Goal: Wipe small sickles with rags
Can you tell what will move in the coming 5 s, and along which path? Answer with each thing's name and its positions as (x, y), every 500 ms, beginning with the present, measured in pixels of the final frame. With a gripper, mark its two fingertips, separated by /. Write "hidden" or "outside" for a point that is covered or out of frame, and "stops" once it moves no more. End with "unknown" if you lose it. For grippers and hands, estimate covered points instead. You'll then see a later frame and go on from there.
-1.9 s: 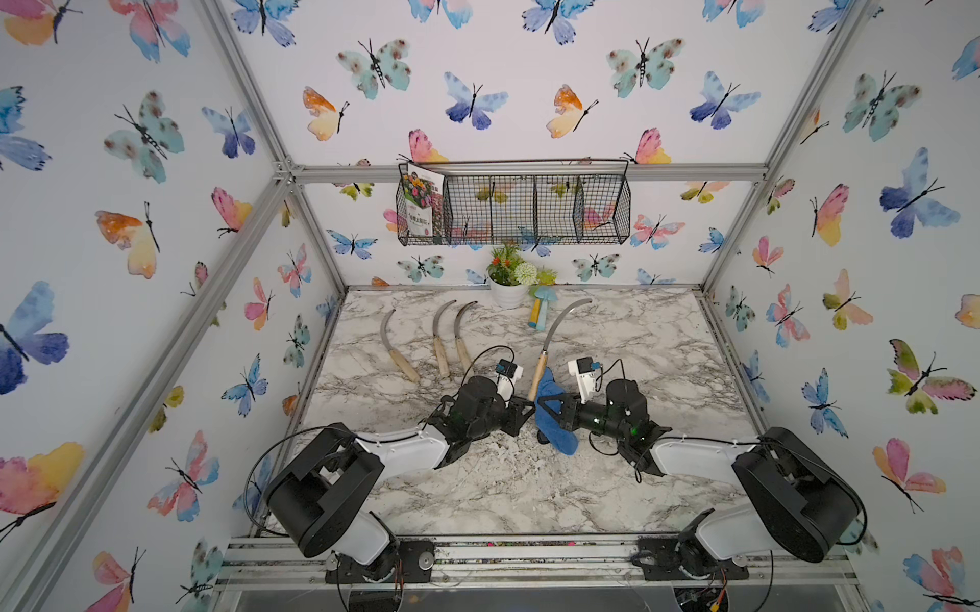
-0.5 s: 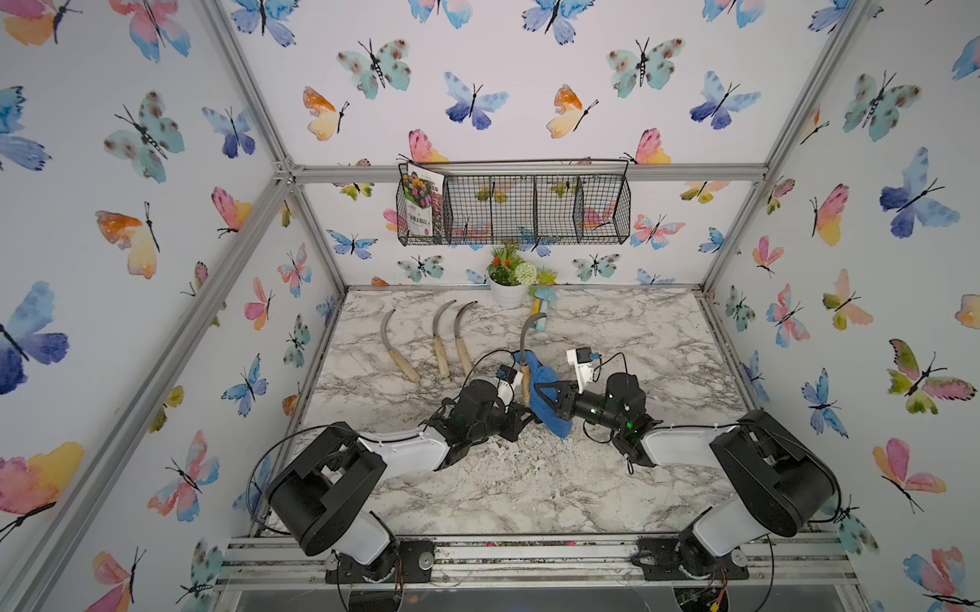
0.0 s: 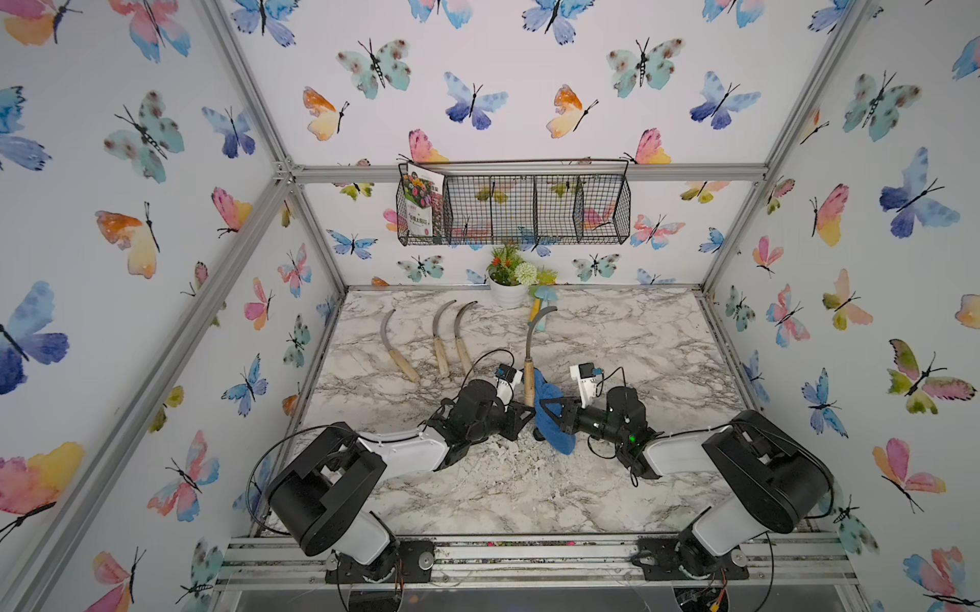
small sickle with wooden handle: (530, 358) (567, 361) (571, 371) (575, 381) stops
blue rag: (553, 412) (585, 393) (584, 391) (579, 395) (584, 378) (602, 344) (590, 361) (575, 380) (588, 358) (576, 379) (585, 362)
robot's left gripper: (528, 408)/(534, 411) (551, 408)/(557, 413) (553, 420)/(559, 424) (555, 434)/(561, 438) stops
robot's right gripper: (539, 404)/(540, 403) (581, 378)/(581, 378) (580, 372)/(581, 372) (575, 380)/(575, 380) (577, 370)/(577, 369) (603, 335)/(603, 335) (582, 357)/(582, 356) (572, 365)/(572, 365) (603, 334)/(603, 333) (574, 364)/(574, 365) (580, 353)/(580, 353)

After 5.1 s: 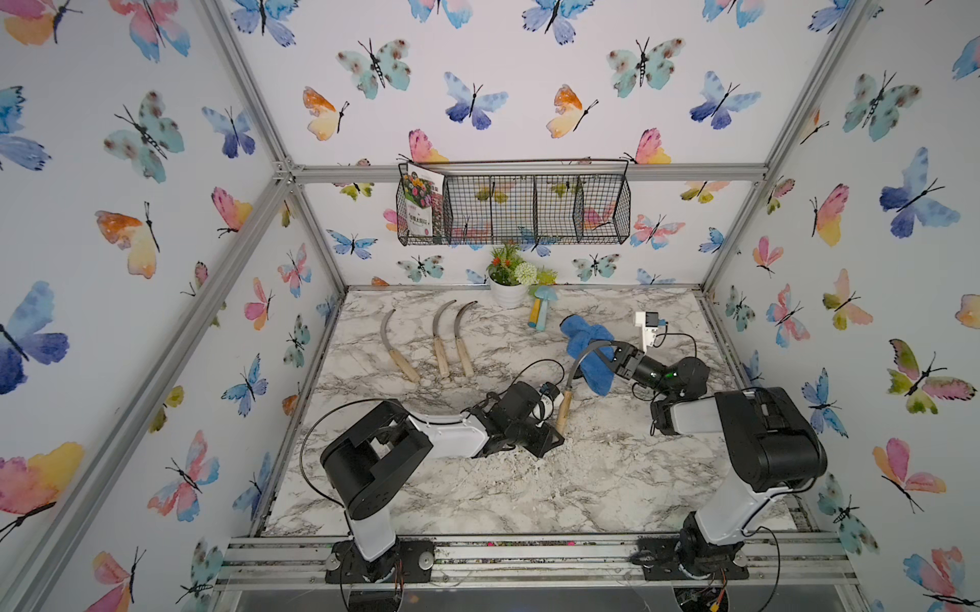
small sickle with wooden handle: (573, 384) (571, 384) (569, 383) (568, 382) (567, 382) (547, 364) (525, 342) (506, 329) (502, 340) (503, 349) (504, 353)
blue rag: (590, 353) (600, 347) (573, 372) (593, 344) (581, 363) (595, 377) (613, 389) (627, 403) (625, 418) (622, 408) (629, 363)
robot's left gripper: (554, 435)/(560, 439) (553, 435)/(559, 439) (552, 435)/(558, 438) (551, 435)/(557, 439) (550, 436)/(556, 440) (546, 434)/(552, 438) (515, 402)/(523, 402) (503, 395)/(510, 395) (500, 391)/(506, 389) (490, 391)/(521, 385) (470, 361)/(510, 350)
robot's right gripper: (590, 342)/(590, 342) (597, 338)/(597, 338) (564, 368)/(564, 368) (595, 331)/(595, 330) (583, 349)/(583, 349) (569, 367)/(569, 367) (601, 365)/(602, 365) (624, 382)/(625, 383) (620, 396)/(622, 397) (613, 392)/(615, 393) (622, 340)/(624, 341)

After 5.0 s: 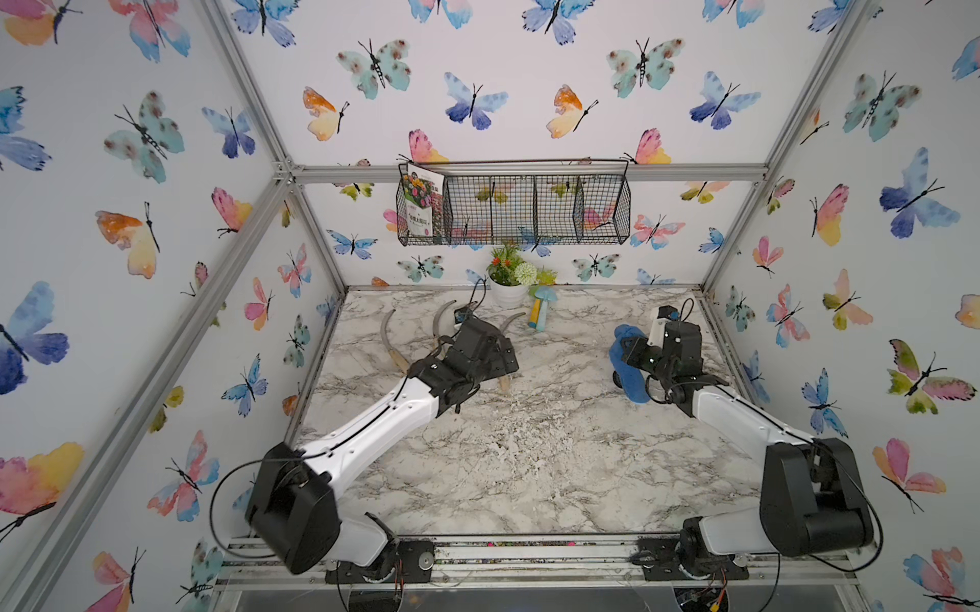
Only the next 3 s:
blue rag: (629, 363) (609, 358) stops
robot's left gripper: (470, 361)/(510, 350) (432, 375)/(473, 372) (388, 359)/(434, 349) (342, 410)/(383, 390) (367, 383)/(407, 377) stops
robot's right gripper: (622, 340)/(624, 341) (589, 338)/(606, 343) (625, 305)/(660, 320) (661, 366)/(699, 381) (655, 364)/(694, 375) (636, 371)/(674, 370) (636, 369)/(674, 369)

